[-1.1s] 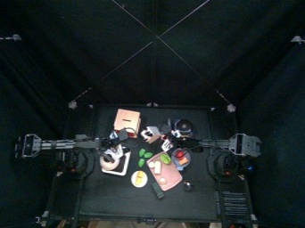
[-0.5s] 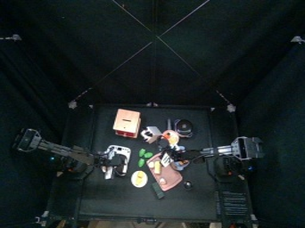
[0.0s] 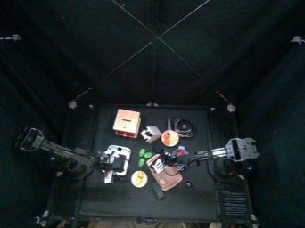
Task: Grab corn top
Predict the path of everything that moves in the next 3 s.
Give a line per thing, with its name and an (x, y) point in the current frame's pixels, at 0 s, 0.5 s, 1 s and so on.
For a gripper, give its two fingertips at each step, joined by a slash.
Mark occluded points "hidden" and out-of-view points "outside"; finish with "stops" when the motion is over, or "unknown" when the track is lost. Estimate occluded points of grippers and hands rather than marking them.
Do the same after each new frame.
robot's right gripper: (148, 170)/(152, 165) (137, 177)/(144, 173) (134, 179)/(143, 173) (134, 178)/(142, 172) (134, 175)/(143, 170) stops

